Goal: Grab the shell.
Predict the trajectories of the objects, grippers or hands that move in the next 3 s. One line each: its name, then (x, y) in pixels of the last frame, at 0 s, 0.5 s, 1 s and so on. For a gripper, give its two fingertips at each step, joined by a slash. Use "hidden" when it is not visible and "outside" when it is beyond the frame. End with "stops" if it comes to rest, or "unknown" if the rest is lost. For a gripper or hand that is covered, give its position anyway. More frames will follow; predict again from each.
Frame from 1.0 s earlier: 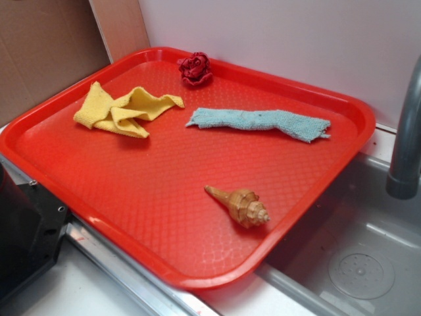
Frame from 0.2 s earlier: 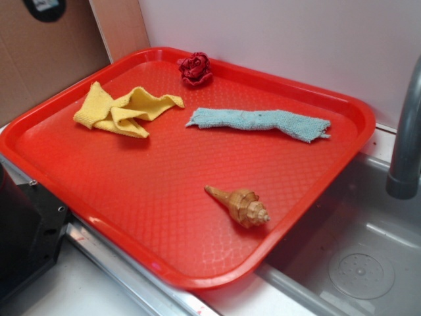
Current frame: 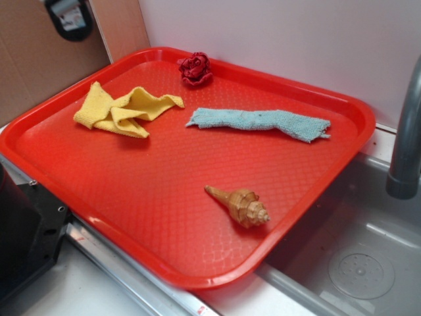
brown spiral seashell: (241, 206) (241, 206) (241, 206) (241, 208) (239, 216) (204, 149) (168, 82)
robot's right gripper: (84, 9)/(90, 32) (184, 59)/(157, 91) (229, 115)/(193, 154) (249, 174)/(216, 219) (261, 213)/(233, 257) (251, 209)/(233, 251) (183, 107)/(191, 136)

